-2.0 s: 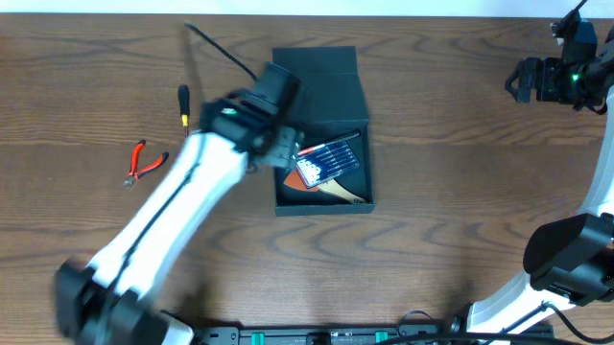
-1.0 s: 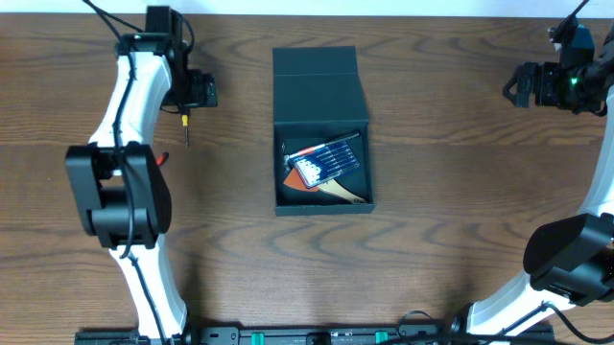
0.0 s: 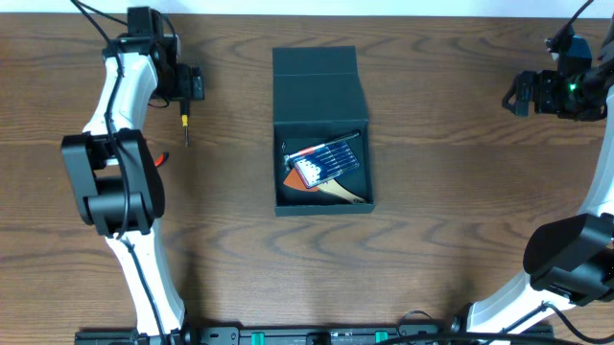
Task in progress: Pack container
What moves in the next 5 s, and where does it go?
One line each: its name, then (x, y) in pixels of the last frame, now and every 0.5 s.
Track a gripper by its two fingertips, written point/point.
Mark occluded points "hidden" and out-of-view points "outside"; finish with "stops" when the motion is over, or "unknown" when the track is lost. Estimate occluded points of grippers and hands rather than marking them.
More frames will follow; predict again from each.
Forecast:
black and yellow screwdriver: (185, 113) (185, 113) (185, 113) (185, 113) (185, 113) (185, 113) (180, 114) (180, 114) (181, 112) (226, 103) (295, 137)
robot's left gripper: (157, 97)/(199, 95) (162, 105)/(201, 104) (163, 110)/(201, 108) (164, 113)/(201, 111) (167, 113)/(195, 111) (174, 112)/(188, 111) (177, 112)/(184, 112) (180, 112)/(183, 112) (184, 113)/(187, 113) (220, 74)/(223, 75) (320, 132)/(321, 135)

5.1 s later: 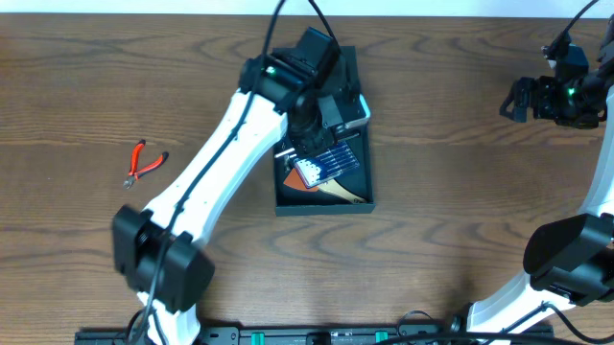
black and yellow screwdriver: (309, 146) (314, 166) (324, 155) (330, 149) stops
robot's left gripper: (321, 139)/(322, 142) (320, 166)/(320, 168) (318, 159)/(324, 175) (306, 157)/(314, 173) (161, 95)/(188, 110) (146, 141)/(167, 153) (146, 163)/(166, 174) (147, 159)/(167, 171) (140, 159)/(160, 170) (144, 165)/(163, 176) (149, 168)/(157, 172)

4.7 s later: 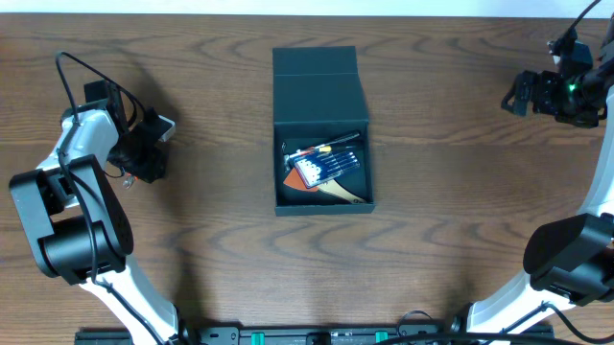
red-handled pliers: (143, 165) (143, 168) (146, 167) (155, 160) (217, 152) (315, 145) (319, 163) stops
robot's left gripper: (145, 166)/(161, 175) (152, 169)/(155, 171) (153, 170)/(154, 171) (156, 170)/(157, 171) (218, 120)/(218, 121) (338, 136)/(338, 137) (330, 166)/(330, 167) (325, 164)/(327, 178) (323, 156)/(327, 174) (255, 99)/(274, 111) (231, 90)/(232, 90)
robot's right gripper: (503, 104)/(551, 114) (503, 105)/(551, 115) (503, 105)/(551, 115) (503, 105)/(551, 116) (503, 106)/(551, 116) (503, 106)/(551, 115) (503, 106)/(551, 115) (503, 105)/(552, 113) (504, 103)/(552, 111) (501, 75)/(501, 75) (438, 78)/(438, 78)

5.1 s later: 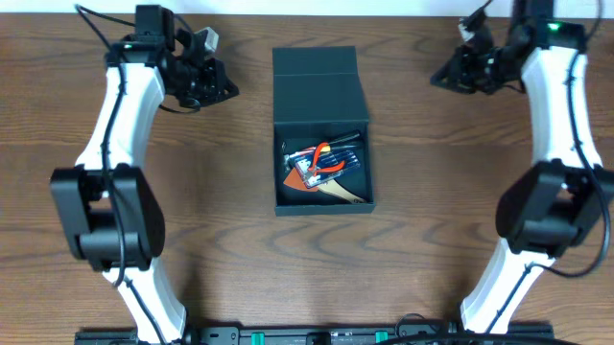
dark box with hinged lid: (322, 131) (322, 131) (322, 131) (322, 131) (322, 131) (319, 127) (319, 124) (320, 115) (320, 116) (317, 124) (316, 123)
robot's left gripper: (239, 92)/(239, 92) (257, 99)/(257, 99) (258, 101)/(259, 100) (271, 103)/(271, 103) (275, 104)/(275, 104) (274, 96)/(275, 96) (274, 85)/(274, 84) (273, 87)/(274, 87) (275, 72)/(276, 72) (286, 80)/(287, 80) (246, 84)/(247, 84)
robot's right gripper: (426, 83)/(426, 83) (397, 95)/(397, 95) (382, 102)/(382, 102) (370, 104)/(370, 104) (361, 102)/(361, 102) (357, 97)/(357, 97) (354, 93)/(354, 93) (352, 94)/(352, 94) (360, 99)/(360, 99) (359, 100)/(359, 100) (368, 106)/(368, 106)

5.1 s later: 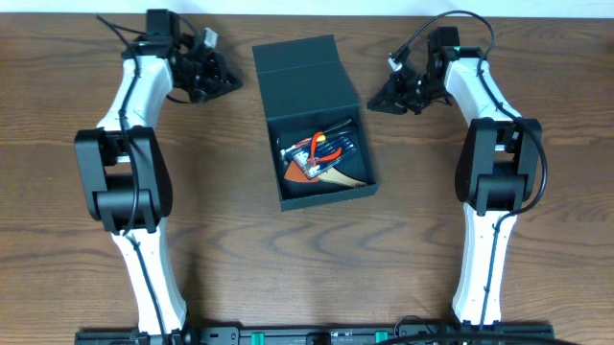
dark box with hinged lid: (316, 123) (316, 123) (316, 123) (316, 121) (312, 109) (313, 102) (318, 126) (322, 153) (322, 159) stops
robot's left gripper: (239, 84)/(239, 83) (250, 95)/(251, 95) (261, 95)/(262, 95) (268, 94)/(268, 94) (271, 88)/(271, 88) (279, 71)/(280, 70) (286, 79)/(286, 79) (279, 103)/(279, 103) (233, 113)/(234, 113) (276, 131)/(277, 132) (278, 125)/(279, 125)
robot's right gripper: (370, 106)/(370, 106) (370, 102)/(370, 102) (356, 96)/(356, 96) (353, 92)/(353, 92) (348, 89)/(348, 89) (347, 92)/(347, 92) (361, 94)/(361, 94) (381, 112)/(381, 112) (404, 99)/(404, 99) (404, 100)/(404, 100) (368, 134)/(368, 134)

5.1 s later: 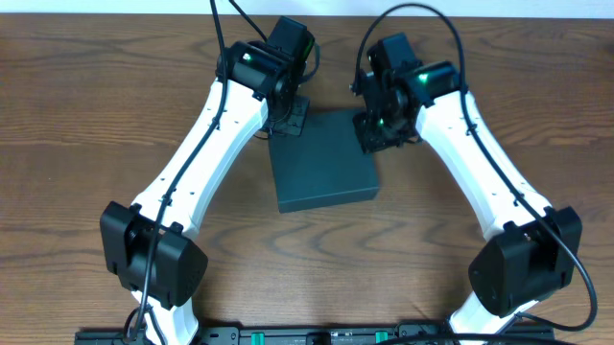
robot's left gripper: (279, 123)/(280, 123) (279, 138)/(280, 138) (277, 153)/(277, 153) (276, 155)/(277, 155) (219, 129)/(254, 135) (149, 127)/(202, 127) (143, 181)/(200, 178) (127, 197)/(187, 192) stops
robot's right gripper: (367, 142)/(367, 142) (368, 161)/(368, 161) (370, 168)/(370, 168) (370, 168)/(370, 168) (391, 101)/(428, 96) (473, 98)/(523, 106) (455, 170)/(507, 175) (449, 195)/(503, 199) (449, 198)/(502, 202) (438, 212)/(495, 205) (432, 191)/(486, 188)

